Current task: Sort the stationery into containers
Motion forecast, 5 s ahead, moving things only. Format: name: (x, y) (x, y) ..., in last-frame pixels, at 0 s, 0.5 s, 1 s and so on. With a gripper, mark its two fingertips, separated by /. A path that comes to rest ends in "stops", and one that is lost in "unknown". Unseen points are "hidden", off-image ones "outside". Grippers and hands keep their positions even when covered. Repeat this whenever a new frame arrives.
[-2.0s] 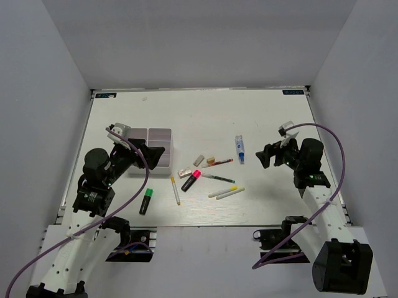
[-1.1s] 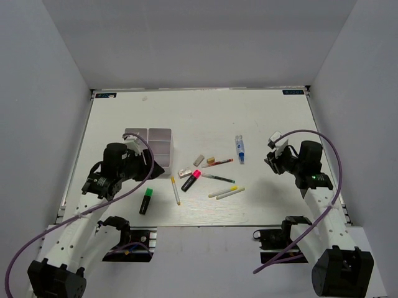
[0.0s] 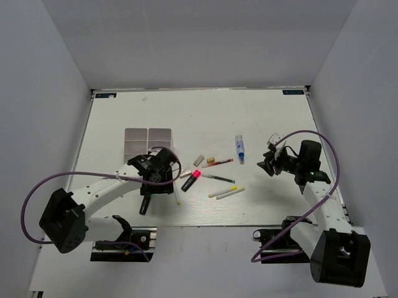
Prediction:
green-capped black highlighter: (146, 201) (146, 201) (146, 201) (146, 201) (152, 199) (162, 196) (162, 172) (142, 135) hidden hidden hidden
robot's left gripper: (150, 194)/(167, 192) (144, 197)/(161, 191) (138, 201)/(153, 195) (138, 203)/(152, 197) (147, 199)/(154, 197) (160, 196)/(166, 194) (165, 167)/(171, 165) (132, 134)/(138, 130) (126, 121)/(131, 117) (129, 122)/(134, 118) (128, 128)/(134, 124)
robot's right gripper: (257, 163)/(263, 155) (260, 165)/(266, 157) (262, 168)/(268, 160) (263, 170)/(268, 161) (264, 170)/(270, 162) stops

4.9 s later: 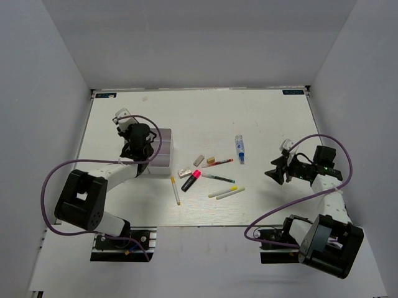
pink-capped black highlighter: (191, 181) (191, 181) (191, 181) (191, 181) (191, 181) (191, 181) (191, 182) (191, 183) (188, 178) (172, 150) (157, 130)
robot's left gripper: (128, 127)/(133, 123) (122, 129)/(135, 119) (142, 131)/(159, 125) (126, 143)/(146, 145) (116, 145)/(138, 145) (115, 146)/(136, 145) (114, 146)/(135, 146) (112, 147)/(134, 147) (111, 148)/(132, 148) (106, 152)/(127, 155) (101, 152)/(122, 153)
robot's right gripper: (265, 172)/(271, 163) (265, 174)/(271, 163) (246, 184)/(246, 170) (209, 186)/(202, 175) (197, 184)/(192, 178) (194, 182)/(188, 175) (195, 183)/(190, 177) (199, 185)/(194, 180) (198, 185)/(195, 181) (180, 151)/(180, 144) (163, 132)/(163, 126)

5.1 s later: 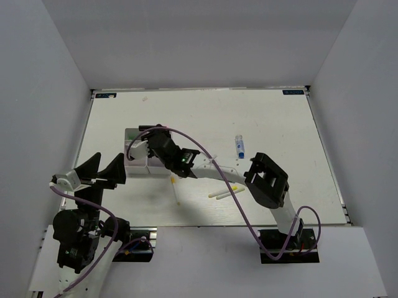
pink-capped black highlighter: (153, 129) (147, 131) (147, 132) (147, 134) (147, 135) hidden hidden (136, 137) stops
robot's left gripper: (99, 152)/(121, 152) (97, 152)/(119, 151) (97, 152)/(118, 151) (96, 152)/(118, 151) (96, 152)/(118, 151) (96, 152)/(118, 151) (99, 152)/(120, 152) (148, 147)/(155, 149) (159, 167)/(165, 166) (178, 193)/(188, 194) (173, 191)/(188, 192)
robot's right gripper: (159, 131)/(158, 125) (154, 132)/(151, 127) (153, 132)/(149, 128) (154, 133)/(150, 129) (156, 134)/(148, 127) (158, 134)/(148, 125) (170, 117)/(163, 101) (227, 112)/(228, 111) (231, 158)/(237, 149) (231, 163)/(233, 156) (232, 168)/(234, 160)

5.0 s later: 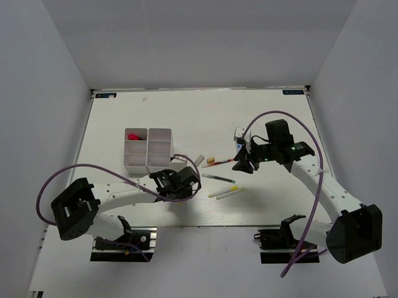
orange-capped white marker: (175, 190) (175, 190) hidden hidden (185, 194) (183, 171) hidden hidden hidden hidden hidden
robot's left gripper: (173, 191)/(187, 192) (172, 185)/(184, 184) (170, 188)/(180, 187) (176, 186)/(178, 186) (189, 192)/(191, 192) (184, 166)/(186, 166) (164, 136)/(167, 135) (153, 122)/(154, 120) (151, 122)/(153, 121) (151, 126)/(152, 124) (152, 128)/(153, 127)

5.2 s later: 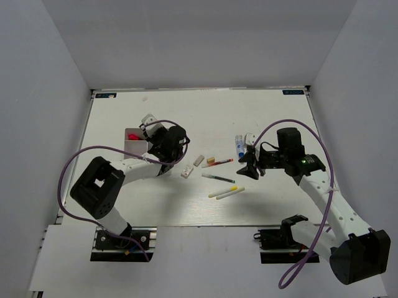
yellow-capped white marker: (223, 192) (223, 192) (223, 192) (223, 192) (223, 192) (223, 190) (204, 173) (179, 149) (166, 136) (158, 130) (157, 135)
robot's left gripper: (151, 130)/(156, 126) (152, 131)/(162, 124) (164, 133)/(185, 133) (140, 147)/(161, 151) (138, 149)/(159, 154) (137, 150)/(158, 156) (136, 151)/(158, 157) (128, 151)/(148, 159) stops
robot's right gripper: (236, 171)/(238, 161) (236, 172)/(238, 160) (231, 187)/(229, 181) (215, 195)/(213, 188) (211, 197)/(209, 190) (213, 192)/(212, 186) (212, 189)/(211, 187) (172, 146)/(172, 145) (148, 139)/(148, 138) (147, 127)/(147, 125) (150, 132)/(149, 125)

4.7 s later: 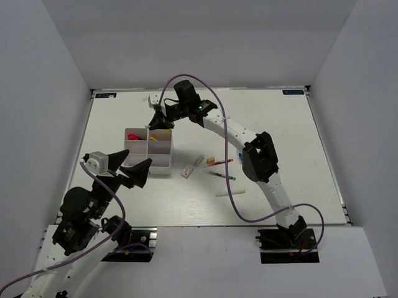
yellow-capped white marker: (157, 129) (157, 138) stops
pale yellow marker: (230, 193) (230, 193) (230, 193) (230, 193) (230, 193) (228, 192) (204, 167) (170, 139) (152, 132) (158, 126) (157, 136)
robot's left gripper: (129, 149)/(150, 158) (130, 149)/(151, 157) (153, 151)/(163, 156) (155, 153)/(171, 162) (152, 153)/(168, 162) (151, 153)/(167, 162) (148, 153)/(163, 164) (143, 154)/(159, 166) stops
robot's right gripper: (149, 128)/(149, 127) (152, 134)/(151, 127) (201, 135)/(201, 135) (228, 192)/(227, 183) (225, 196)/(224, 187) (219, 193)/(219, 191) (203, 181)/(203, 181) (158, 133)/(158, 132) (140, 132)/(140, 131) (151, 124)/(151, 123) (150, 130)/(149, 125)

